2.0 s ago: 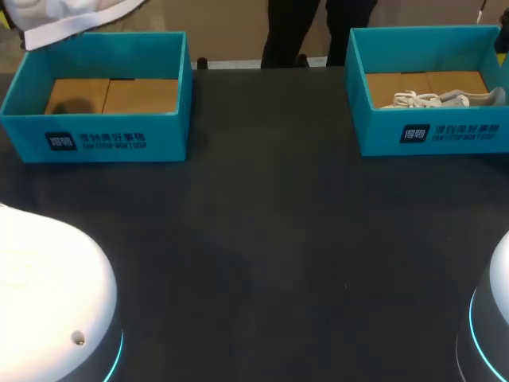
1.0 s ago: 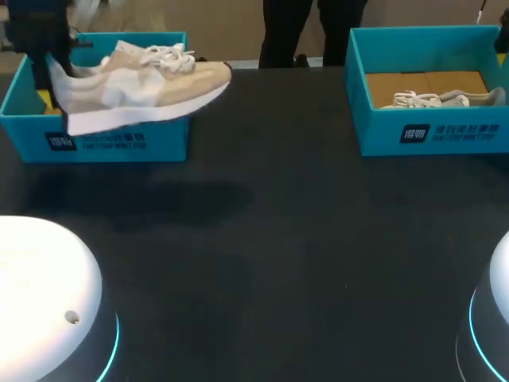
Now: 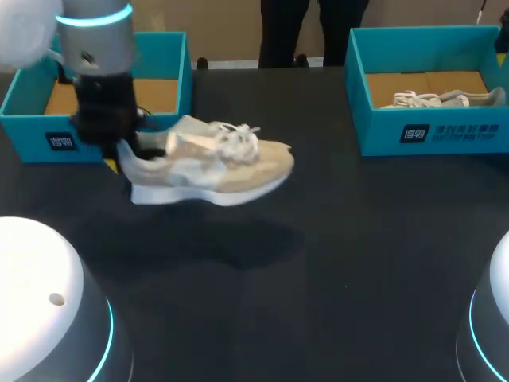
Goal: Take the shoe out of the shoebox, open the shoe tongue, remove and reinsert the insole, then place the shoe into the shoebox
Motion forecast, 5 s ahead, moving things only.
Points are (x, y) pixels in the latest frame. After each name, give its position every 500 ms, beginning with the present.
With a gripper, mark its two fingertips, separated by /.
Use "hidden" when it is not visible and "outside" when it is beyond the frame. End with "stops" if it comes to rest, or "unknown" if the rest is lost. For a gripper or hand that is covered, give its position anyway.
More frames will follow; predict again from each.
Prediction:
beige and white sneaker: (204, 164) (227, 178) (259, 241) (278, 250) (301, 256) (324, 267) (330, 266) stops
robot's left gripper: (127, 170)/(118, 169) (149, 182)/(140, 181) (179, 226)/(171, 224) (200, 234)/(192, 232) (223, 244)/(215, 242) (248, 250)/(241, 248) (255, 252)/(248, 250) (270, 254)/(241, 248) (273, 230)/(226, 232) (242, 209)/(194, 221) (227, 207)/(184, 230)

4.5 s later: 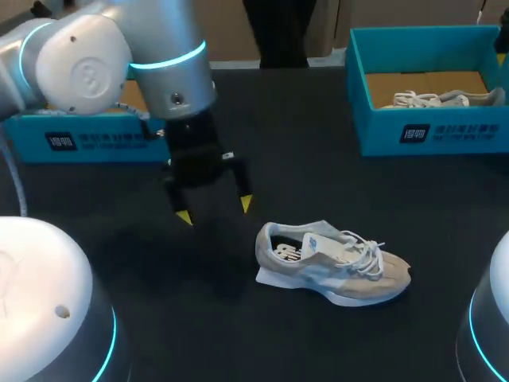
robot's left gripper: (242, 209)/(194, 221) (227, 207)/(184, 230) (199, 204)/(166, 236) (197, 211)/(172, 245) (204, 219)/(189, 251) (213, 230)/(197, 261) (215, 227)/(201, 257) (225, 229)/(216, 260) (226, 232)/(217, 265) (232, 233)/(225, 267) (242, 233)/(238, 266)

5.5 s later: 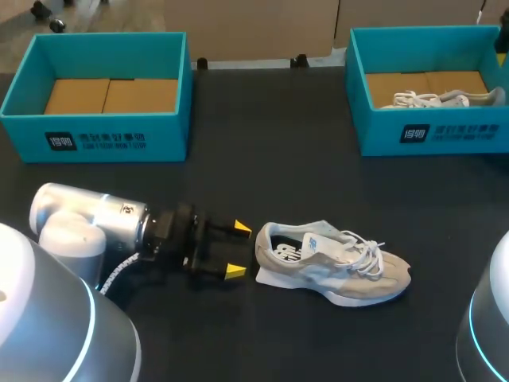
beige and white sneaker: (332, 264) (332, 264) (332, 264) (332, 264) (333, 264) (333, 264) (333, 264) (333, 264) (333, 264) (330, 261) (322, 258)
robot's left gripper: (249, 236)/(244, 269) (259, 237)/(254, 270) (270, 239)/(265, 272) (276, 241)/(270, 274) (277, 242)/(272, 274) (277, 237)/(273, 271) (280, 241)/(273, 274) (288, 243)/(281, 276) (294, 245)/(287, 278) (291, 245)/(287, 275) (282, 245)/(281, 277)

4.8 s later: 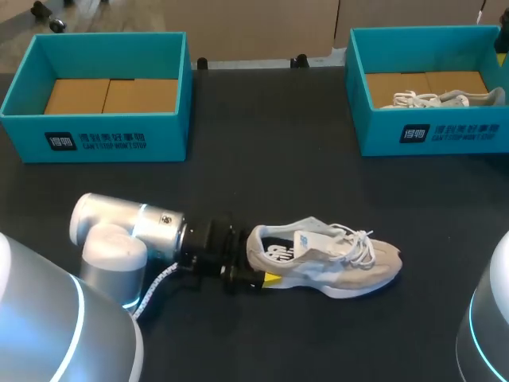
robot's right gripper: (502, 64)/outside (502, 64)/outside (502, 64)/outside (466, 82)/outside (455, 92)/(502, 96) (396, 130)/(442, 132) (357, 163)/(404, 171) (341, 181)/(389, 189) (301, 207)/(349, 213) (284, 224)/(331, 224) (277, 233)/(323, 230)

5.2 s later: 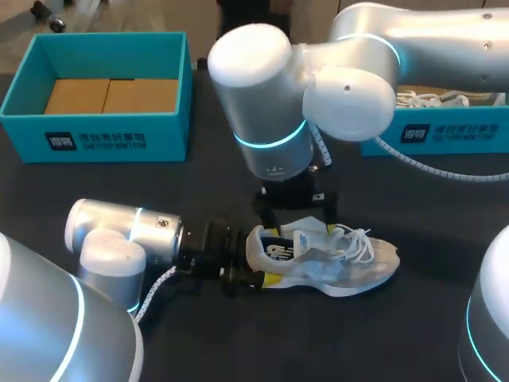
robot's right gripper: (281, 234)/(327, 230) (289, 240)/(333, 235) (287, 245)/(331, 239) (296, 248)/(338, 240) (297, 251)/(339, 243) (309, 244)/(352, 239) (320, 232)/(365, 233) (322, 235)/(355, 238) (329, 234)/(347, 236) (340, 235)/(341, 235) (365, 231)/(366, 231)

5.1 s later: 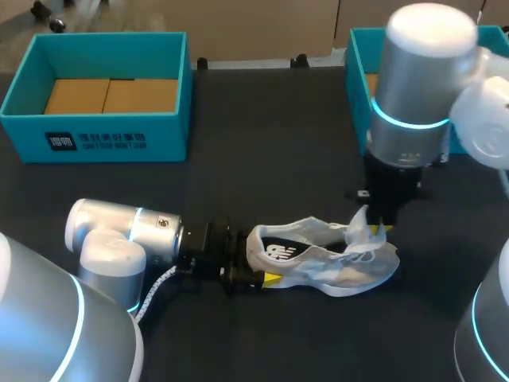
robot's right gripper: (373, 232)/(375, 232) (390, 243)/(392, 244) (382, 245)/(395, 247) (374, 232)/(413, 234) (356, 206)/(381, 200) (327, 204)/(327, 204) (306, 205)/(306, 205) (292, 227)/(292, 227) (285, 229)/(285, 229) (288, 239)/(288, 239) (300, 248)/(300, 248)

